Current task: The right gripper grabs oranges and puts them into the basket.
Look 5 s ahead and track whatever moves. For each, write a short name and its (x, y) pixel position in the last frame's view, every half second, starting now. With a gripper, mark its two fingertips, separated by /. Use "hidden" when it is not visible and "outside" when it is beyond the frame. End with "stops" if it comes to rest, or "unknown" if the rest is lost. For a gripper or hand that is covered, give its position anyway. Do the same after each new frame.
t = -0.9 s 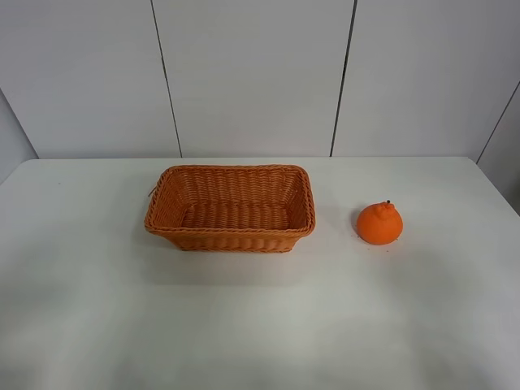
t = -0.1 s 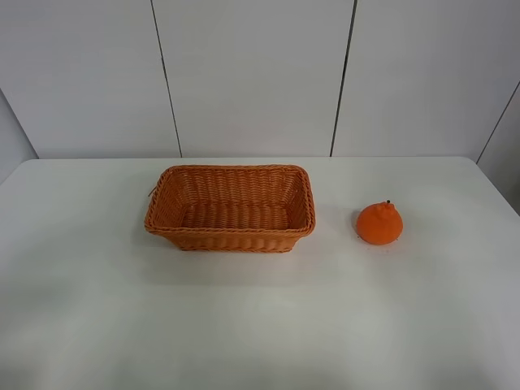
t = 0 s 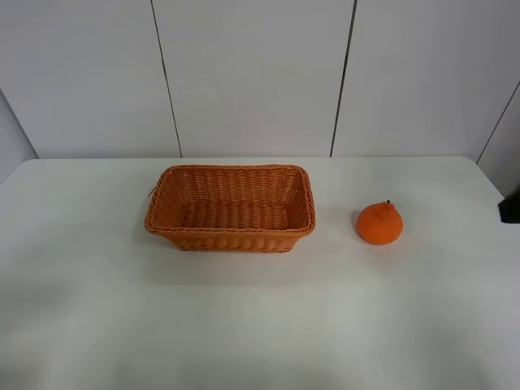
orange with a knobby top: (379, 223) (379, 223) (379, 223) (381, 223) (389, 206) (363, 161) (292, 143) (254, 199) (245, 200) stops
black right gripper: outside (409, 199)/(466, 194) (377, 217)/(427, 212) (369, 230)/(406, 222) (384, 214)/(408, 202) (359, 169)/(382, 154) (290, 151)/(311, 133) (253, 207)/(271, 191) (229, 206)/(267, 186) (278, 177)/(322, 163) (334, 147)/(380, 138)

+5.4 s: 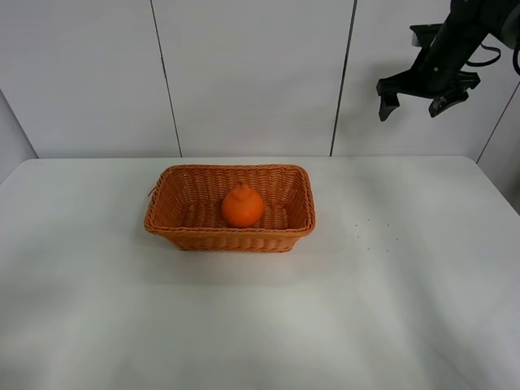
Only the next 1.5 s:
black right gripper: (383, 121)/(432, 116) (408, 117)/(469, 112) outside outside

